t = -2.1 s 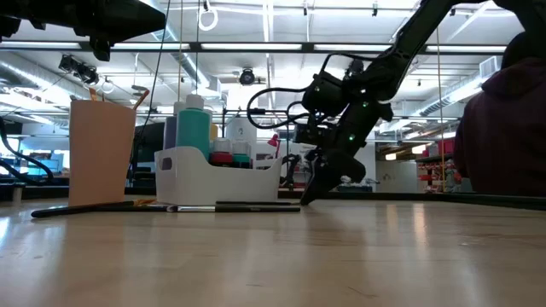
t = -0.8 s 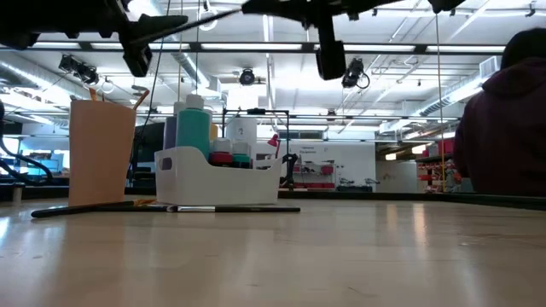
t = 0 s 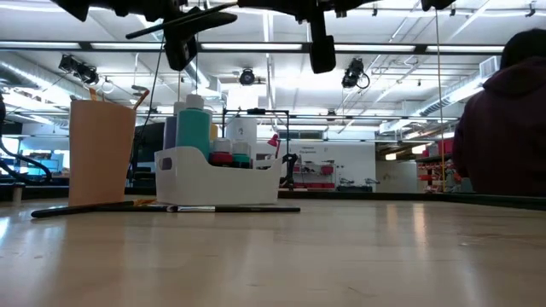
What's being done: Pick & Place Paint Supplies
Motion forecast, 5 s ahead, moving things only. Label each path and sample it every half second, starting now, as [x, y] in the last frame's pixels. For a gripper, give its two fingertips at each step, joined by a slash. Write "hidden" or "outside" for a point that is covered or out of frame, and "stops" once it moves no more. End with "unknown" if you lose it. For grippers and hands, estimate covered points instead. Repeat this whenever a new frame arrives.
thin black paintbrush: [192, 18] [183, 28] [178, 19] [172, 10] [160, 23] [144, 51] [128, 79] [127, 100] [105, 122] [93, 130] [93, 130]
robot's left gripper: [236, 19]/outside [233, 15]/[232, 5] [232, 23]/[231, 21] outside outside [145, 58]/[146, 57] [144, 68]/[144, 66] [144, 68]/[144, 66] [145, 58]/[148, 53] [153, 21]/[153, 13] [153, 21]/[153, 13]
robot's right gripper: [240, 2]/[240, 2] outside outside [253, 25]/[252, 17] [256, 50]/[255, 43] [248, 47]/[246, 42] [247, 55]/[246, 50] [247, 54]/[246, 51] [255, 81]/[254, 81] [259, 163]/[255, 163] [270, 198]/[267, 196]

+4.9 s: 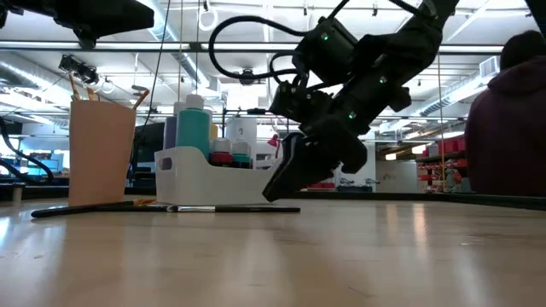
robot's left gripper: [153, 21]/[153, 13] [153, 21]/[153, 12] [153, 20]/[153, 11] [153, 18]/[152, 8] [153, 15]/[151, 3] outside [169, 4]/outside outside outside outside outside
robot's right gripper: [268, 197]/[265, 194] [280, 208]/[276, 206] [280, 177]/[275, 180] [241, 174]/[242, 175] [245, 225]/[247, 223] [243, 217]/[243, 217] [249, 67]/[249, 67] outside outside stops

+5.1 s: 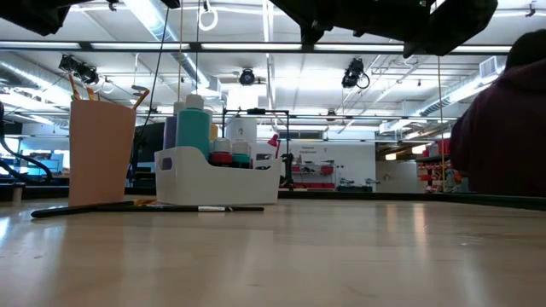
black paintbrush with silver ferrule: hidden hidden [224, 20] [170, 3] [132, 52] [99, 110] [100, 137] stops
robot's left gripper: outside outside outside outside [129, 3]/[129, 2] [121, 68]/[121, 68] [113, 96]/[114, 95] [138, 80]/[139, 75] [175, 30]/[176, 24] stops
robot's right gripper: outside outside outside/[256, 8] [253, 10]/[255, 19] [253, 13]/[255, 21] [253, 13]/[255, 21] [253, 13]/[255, 22] [253, 12]/[255, 21] [259, 110]/[257, 116] [238, 199]/[237, 201] [228, 209]/[231, 208]

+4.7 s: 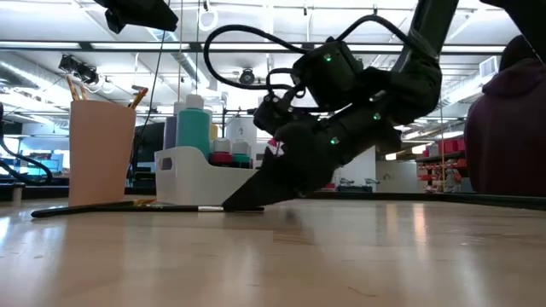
long black paintbrush with silver ferrule: [160, 209] [160, 208] [159, 207] [158, 207] [166, 197] [180, 161] [178, 85] [182, 70] [185, 71] [177, 56] [156, 20]
large paintbrush with gold ferrule: [98, 207] [98, 207] [98, 207] [98, 207] [77, 205] stops
robot's left gripper: [176, 28]/[177, 22] [176, 28]/[177, 21] [176, 28]/[177, 21] [175, 28]/[176, 21] [175, 28]/[176, 21] [181, 26]/[181, 16] [199, 55]/[199, 41] [209, 91]/[210, 77] [209, 84]/[209, 82] [209, 61]/[210, 60] [177, 5]/[178, 4]
robot's right gripper: [226, 207]/[228, 208] [223, 198]/[225, 198] [202, 191]/[206, 189] [215, 216]/[218, 214] [219, 214]/[219, 214] [243, 151]/[243, 151] [238, 71]/[238, 71] [236, 57]/[236, 57] [236, 58]/[235, 54] [248, 63]/[248, 58] [255, 77]/[254, 71]

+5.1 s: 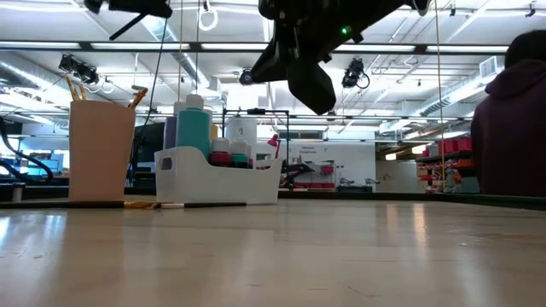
thin black paintbrush: [91, 132] [91, 132] [89, 133] [86, 135] [98, 136] [121, 135] [121, 135] [121, 135] [121, 135] [121, 135] hidden
black paintbrush with silver ferrule: [102, 140] [102, 140] hidden hidden [108, 141] [129, 142] [129, 142] [129, 142] [129, 142] [129, 142] hidden
long black paintbrush with silver ferrule: [150, 10] [142, 44] [131, 79] [118, 112] [121, 129] [137, 148] stops
peach plastic cup: [100, 153] [100, 153] [102, 152] [105, 151] [113, 152] [128, 154] stops
robot's left gripper: [170, 13]/[171, 12] [161, 44]/[162, 44] [150, 55]/[151, 54] [140, 95]/[141, 95] [146, 86]/[150, 85] [163, 64]/[168, 64] [186, 31]/[190, 31] [214, 36]/[215, 32] [206, 47]/[204, 35] [176, 112]/[170, 106] [155, 157]/[151, 157]
robot's right gripper: [254, 78]/[253, 73] [248, 80]/[247, 75] [246, 80]/[245, 75] [241, 81]/[240, 76] [235, 85]/[235, 80] [230, 83]/[230, 78] [223, 80]/[223, 78] [226, 86]/[225, 84] [240, 106]/[237, 103] [241, 109]/[238, 106] [242, 110]/[240, 108]

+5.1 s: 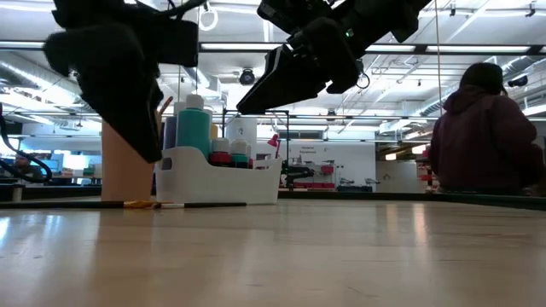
small black paintbrush: [200, 205] [200, 205] [200, 205] [200, 205] [200, 205] [200, 205] [200, 205] [200, 205] [217, 207] [237, 208] [252, 209]
robot's left gripper: [157, 162]/[155, 163] [161, 152]/[159, 153] [164, 65]/[162, 60] outside outside [38, 174]/[32, 174] [59, 204]/[50, 205] [59, 213]/[56, 213] [49, 210]/[46, 210] [50, 209]/[47, 209] [53, 207]/[50, 207]
robot's right gripper: [243, 110]/[240, 109] [235, 100]/[233, 99] [217, 70]/[218, 72] [212, 59]/[214, 62] [212, 59]/[214, 62] [212, 59]/[214, 62] [211, 57]/[214, 60] [201, 25]/[205, 30] [202, 87]/[204, 91] [211, 208]/[213, 201] [198, 190]/[200, 187]

